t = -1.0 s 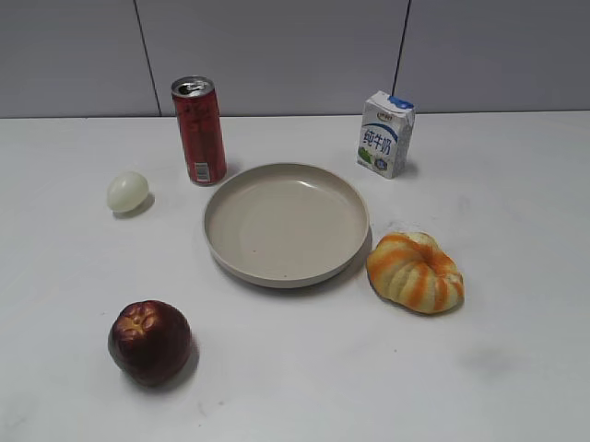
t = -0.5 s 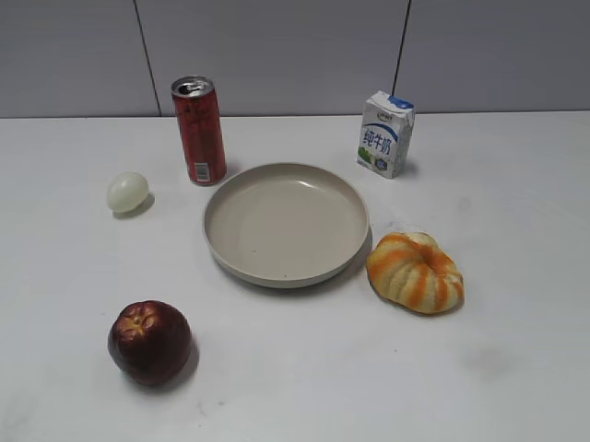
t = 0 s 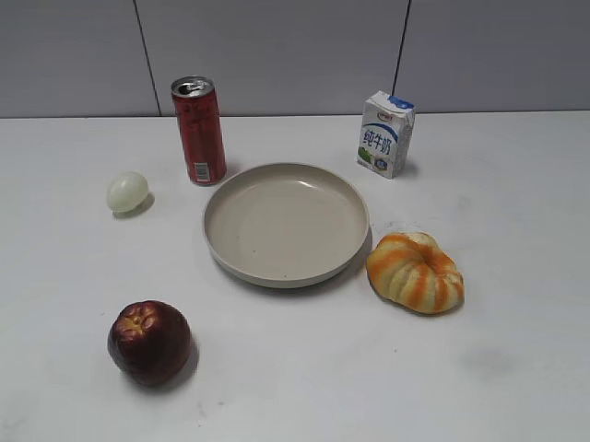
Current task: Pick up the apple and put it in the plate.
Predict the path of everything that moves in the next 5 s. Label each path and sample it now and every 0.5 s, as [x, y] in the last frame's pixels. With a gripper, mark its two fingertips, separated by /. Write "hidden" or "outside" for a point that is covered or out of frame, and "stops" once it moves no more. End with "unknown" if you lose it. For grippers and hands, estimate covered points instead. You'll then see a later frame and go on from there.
dark red apple: [150, 342] [150, 342] [150, 342] [171, 298] [192, 254] [213, 211] [272, 194] [283, 218] [290, 232] stops
robot's left gripper: outside outside [26, 277]/[62, 324] [133, 297]/[158, 342] [151, 274]/[172, 313] [245, 156]/[272, 184] [278, 208]/[304, 241] [233, 89]/[268, 117] [1, 73]/[55, 87] outside outside

